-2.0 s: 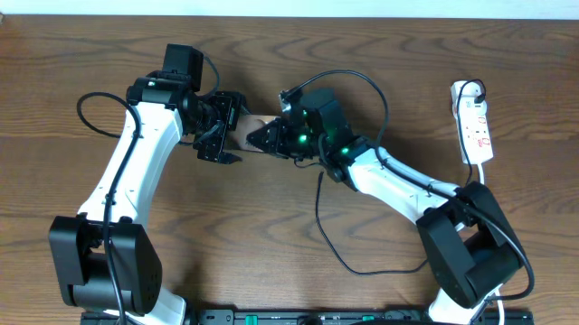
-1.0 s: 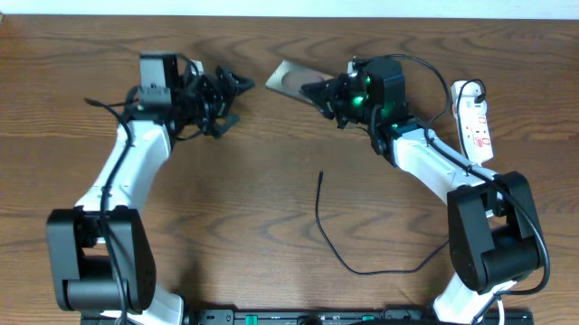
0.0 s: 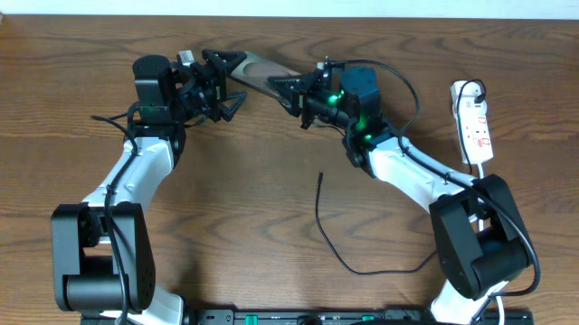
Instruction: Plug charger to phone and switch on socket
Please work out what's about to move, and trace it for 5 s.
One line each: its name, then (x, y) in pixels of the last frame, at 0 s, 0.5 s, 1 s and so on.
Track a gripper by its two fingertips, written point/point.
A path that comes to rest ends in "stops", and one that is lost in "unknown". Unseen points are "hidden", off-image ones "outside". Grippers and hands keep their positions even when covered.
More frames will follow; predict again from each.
Galaxy smartphone: (264, 76) (259, 71) (256, 73) (254, 76) (254, 78) (254, 78) (254, 79) (254, 79) (233, 78) (199, 76) (184, 85)
robot's left gripper: (244, 89)/(244, 55) (240, 76)/(237, 41) (239, 74)/(234, 40) (238, 68)/(236, 48) (238, 66)/(237, 50) (237, 61)/(237, 56) (237, 60)/(237, 58) (237, 60)/(237, 58) (232, 59)/(232, 57) (180, 57)/(179, 56) (148, 71)/(147, 70)
robot's right gripper: (268, 82)/(268, 83) (265, 78)/(265, 79) (256, 82)/(256, 83) (256, 82)/(256, 83) (252, 84)/(252, 85) (252, 84)/(252, 85) (252, 83)/(252, 84) (253, 71)/(252, 95) (253, 64)/(252, 101) (255, 71)/(260, 107) (288, 98)/(303, 131)

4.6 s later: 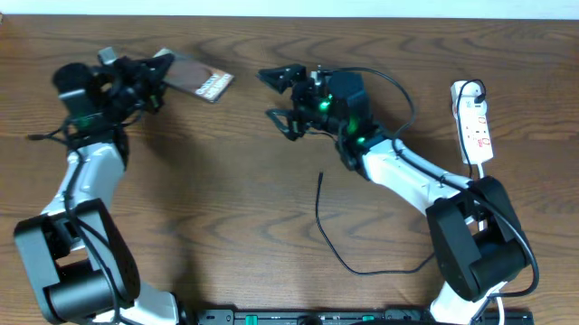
Galaxy smartphone: (192, 76) (182, 87) (173, 98) stops
robot's left gripper: (169, 59)/(169, 58) (152, 74)/(151, 73) (157, 78)/(156, 76) stops
robot's right gripper: (263, 75)/(269, 111) (290, 111)/(307, 143) (302, 144)/(327, 174) (318, 125)/(355, 146) (313, 150)/(353, 160) (299, 164)/(339, 169) (290, 169)/(331, 173) (291, 168)/(331, 173) (292, 170)/(332, 175) (289, 179)/(329, 183) (291, 179)/(327, 184)

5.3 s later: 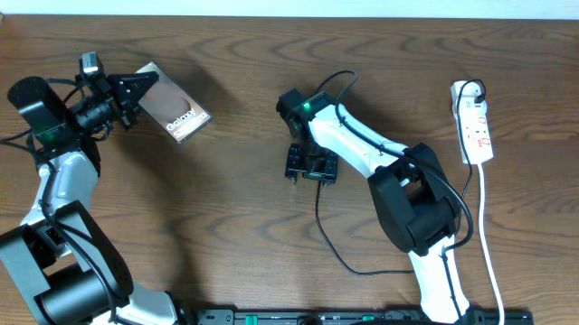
black charger cable: (398, 272) (398, 272) (398, 272) (398, 272) (398, 272) (397, 271) (396, 271) (395, 270) (395, 270) (392, 265) (378, 252)
robot's right gripper: (296, 180)/(322, 184) (300, 180)/(318, 183) (301, 181)/(319, 184) (303, 182)/(317, 184) (305, 183)/(316, 185) (308, 183)/(313, 184) (309, 184)/(311, 184) (310, 184)/(310, 184) (310, 183)/(310, 183) (315, 177)/(315, 177) (283, 145)/(283, 145)

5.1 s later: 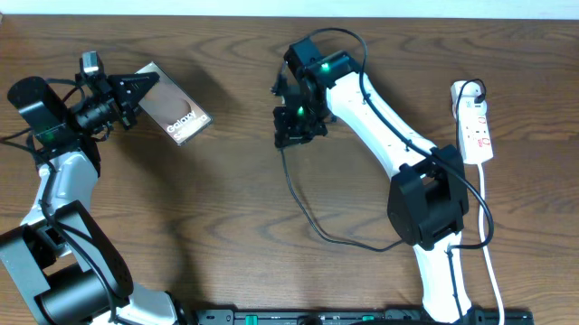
black charger cable: (374, 249) (350, 242) (335, 237) (326, 231) (323, 227) stops
robot's left gripper: (158, 79)/(157, 78) (162, 84)/(162, 83) (161, 81)/(161, 80) (156, 72)/(156, 72) (155, 69)/(154, 69) (155, 70)/(155, 69) (164, 72)/(163, 71) (171, 73)/(171, 73) stops
robot's right gripper: (277, 146)/(277, 146) (242, 160)/(242, 160) (223, 172)/(223, 172) (216, 165)/(216, 165) (214, 160)/(214, 160) (216, 159)/(216, 159) (206, 166)/(206, 166) (207, 165)/(207, 165) stops

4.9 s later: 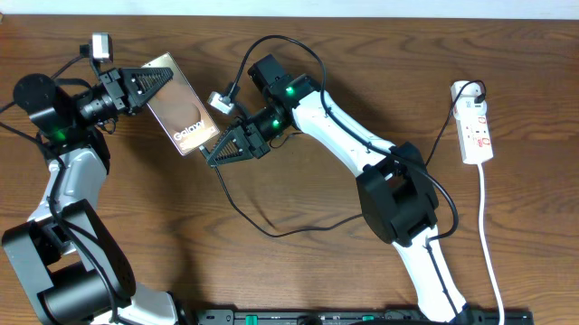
robot's right gripper: (210, 162)/(210, 162) (210, 162)/(210, 162) (212, 160)/(212, 160) (212, 160)/(212, 160) (212, 159)/(212, 159) (210, 156)/(210, 156) (208, 154)/(208, 154) (209, 153)/(209, 153) (211, 150)/(211, 150) stops

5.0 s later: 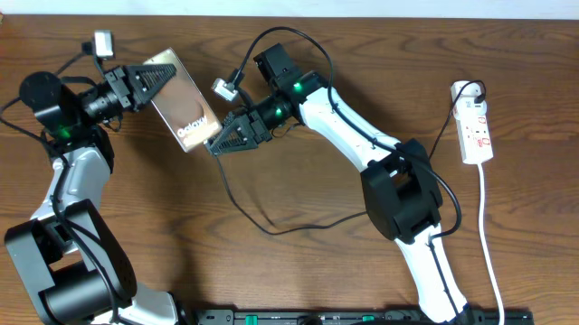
Galaxy smartphone: (182, 100) (177, 103) (172, 105) (167, 107) (179, 135) (190, 156) (204, 164) (208, 166) (210, 166) stops
black charger cable: (323, 227) (323, 226) (322, 225) (322, 223) (337, 239) (349, 252) (360, 260) (362, 262) stops
robot's left gripper: (176, 71)/(176, 70) (182, 75)/(182, 75) (161, 75)/(161, 75) (158, 79)/(157, 79) (165, 115)/(165, 114) (175, 137)/(175, 136) (191, 153)/(192, 151) (192, 150)/(193, 149) (192, 153)/(195, 148) stops
robot's right gripper: (214, 150)/(211, 146) (219, 150)/(211, 140) (235, 134)/(230, 130) (262, 128)/(275, 132) (266, 134)/(290, 136) (271, 135)/(302, 133) stops

